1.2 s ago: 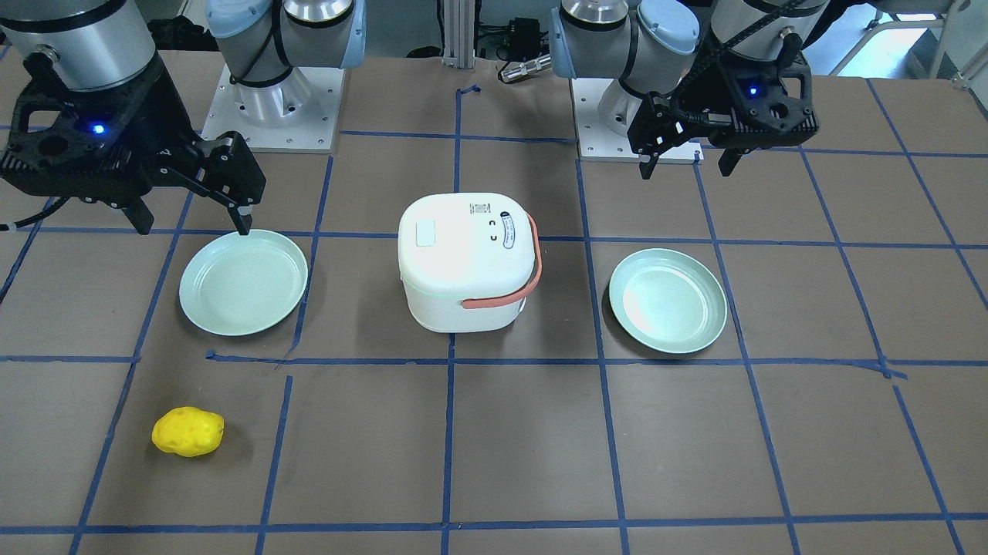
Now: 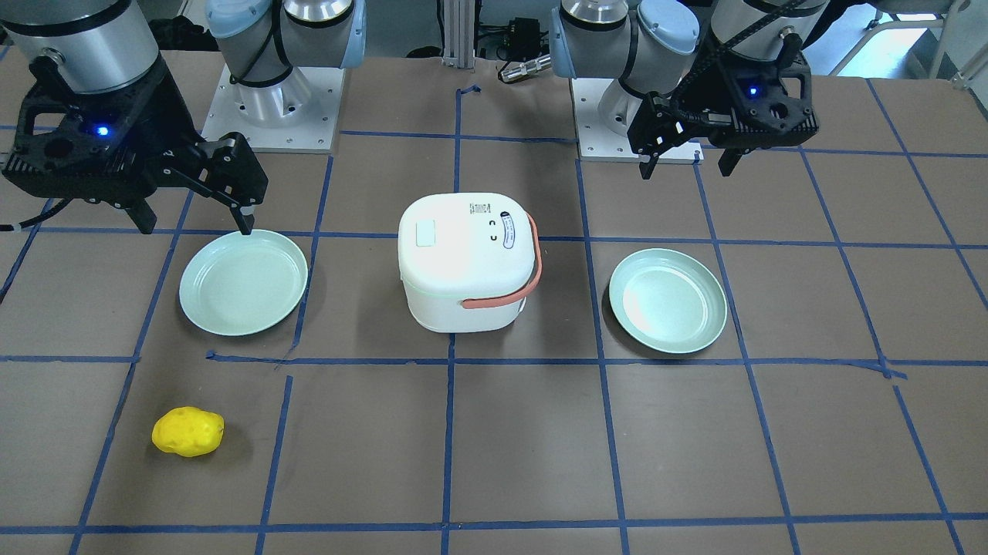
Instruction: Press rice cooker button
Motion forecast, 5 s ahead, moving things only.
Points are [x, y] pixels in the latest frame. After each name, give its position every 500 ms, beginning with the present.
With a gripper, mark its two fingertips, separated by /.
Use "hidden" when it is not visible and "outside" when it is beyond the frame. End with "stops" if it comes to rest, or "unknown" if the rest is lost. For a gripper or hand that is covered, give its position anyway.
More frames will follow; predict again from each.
robot's right gripper: [245, 229]/[154, 227] [245, 228]/[154, 227] [260, 227]/[171, 223] [336, 224]/[267, 215] [379, 212]/[343, 208] [389, 205]/[387, 204] [403, 202]/[403, 202] [419, 229]/[419, 229] [419, 237]/[418, 237] stops

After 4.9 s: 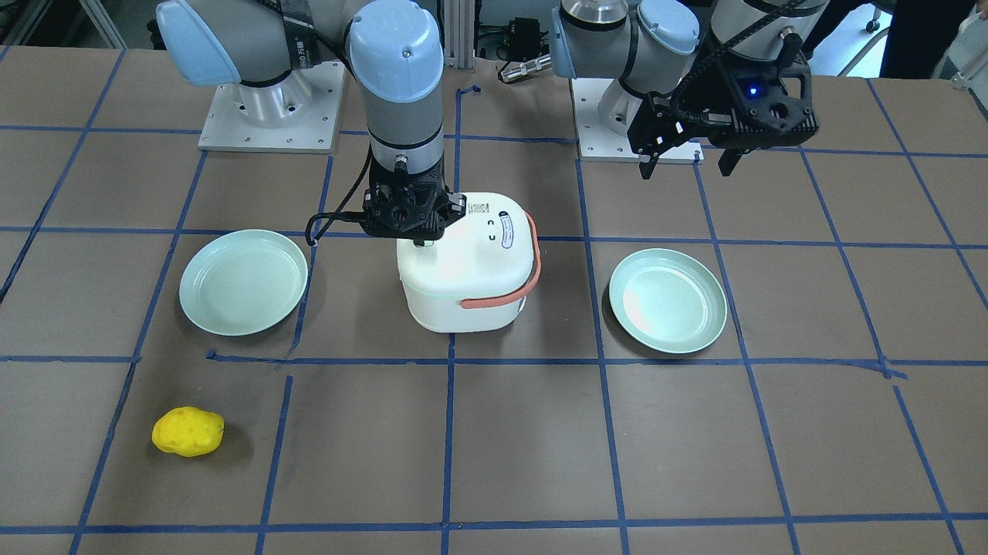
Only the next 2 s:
robot's right gripper: [419, 240]/[418, 240] [429, 235]/[402, 233] [396, 210]/[321, 206] [299, 213]/[212, 209] [278, 218]/[188, 213]

